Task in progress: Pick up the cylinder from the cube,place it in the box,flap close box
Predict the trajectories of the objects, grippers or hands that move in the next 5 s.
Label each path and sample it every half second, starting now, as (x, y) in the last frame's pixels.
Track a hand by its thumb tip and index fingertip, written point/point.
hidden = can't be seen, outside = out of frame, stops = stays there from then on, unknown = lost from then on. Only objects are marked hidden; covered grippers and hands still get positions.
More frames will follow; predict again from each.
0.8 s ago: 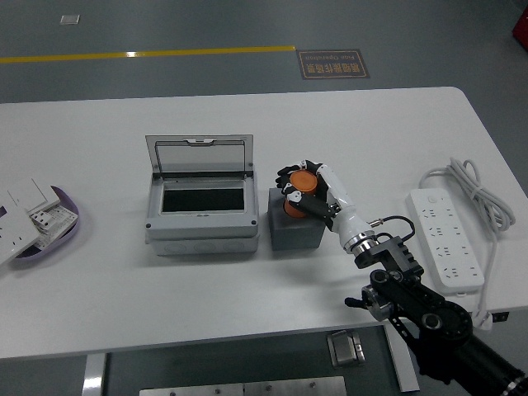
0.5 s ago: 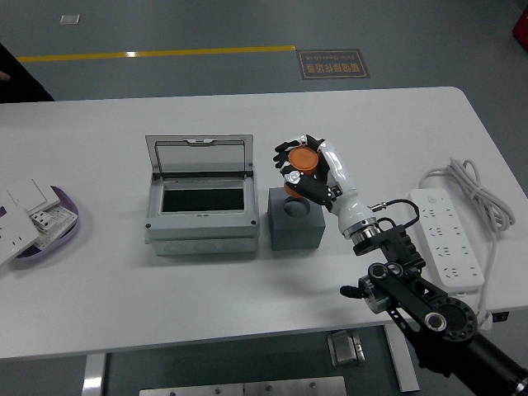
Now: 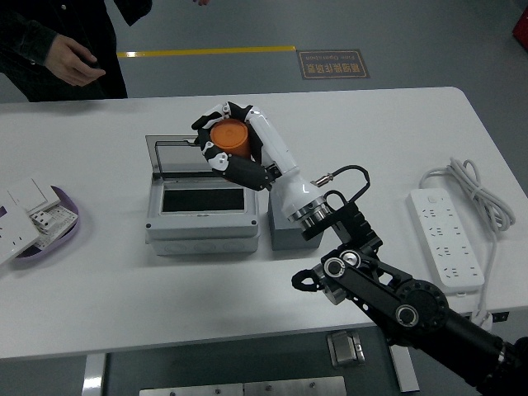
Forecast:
orange cylinder: (232, 143) (201, 165) (225, 177) (224, 195) (199, 210) hidden hidden hidden hidden hidden hidden
grey box with transparent flap: (202, 196) (202, 196) (202, 196) (206, 197) (206, 197) (206, 197) (206, 198) (207, 205) (208, 210) stops
white and black robot hand: (203, 146)/(193, 127) (173, 172)/(163, 161) (200, 186)/(192, 172) (199, 206)/(191, 193) (193, 218)/(184, 168) (156, 179)/(171, 111) (186, 145)/(213, 96) (192, 182)/(202, 138) (199, 212)/(198, 173) (231, 178)/(235, 140) (300, 161)/(307, 133)
human hand on the left: (96, 60)/(105, 73) (145, 120)/(142, 146) (169, 140)/(152, 173) (171, 140)/(153, 178) (169, 140)/(153, 179) (170, 141)/(153, 181) (172, 141)/(153, 181) (171, 147)/(153, 183) (164, 145)/(150, 178) (85, 105)/(84, 127) outside
human hand on the right: (195, 1)/(201, 4) (236, 93)/(248, 112) (235, 139)/(263, 165) (233, 136)/(258, 172) (232, 136)/(258, 172) (234, 134)/(261, 172) (232, 138)/(259, 173) (234, 143)/(263, 170) (238, 145)/(264, 166) outside outside

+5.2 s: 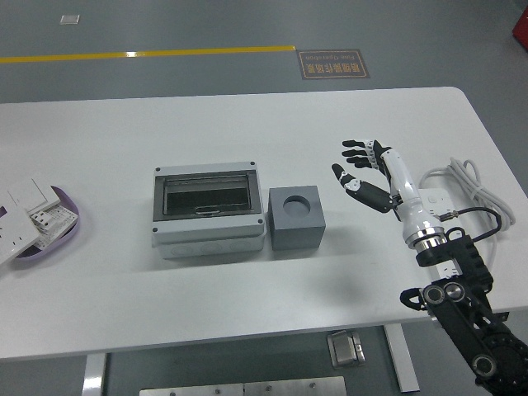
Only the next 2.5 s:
white and black robot hand: (333, 166)/(342, 144) (344, 169)/(355, 148) (348, 169)/(359, 147) (374, 154)/(385, 134) (381, 155)/(393, 136) (380, 158)/(392, 138)

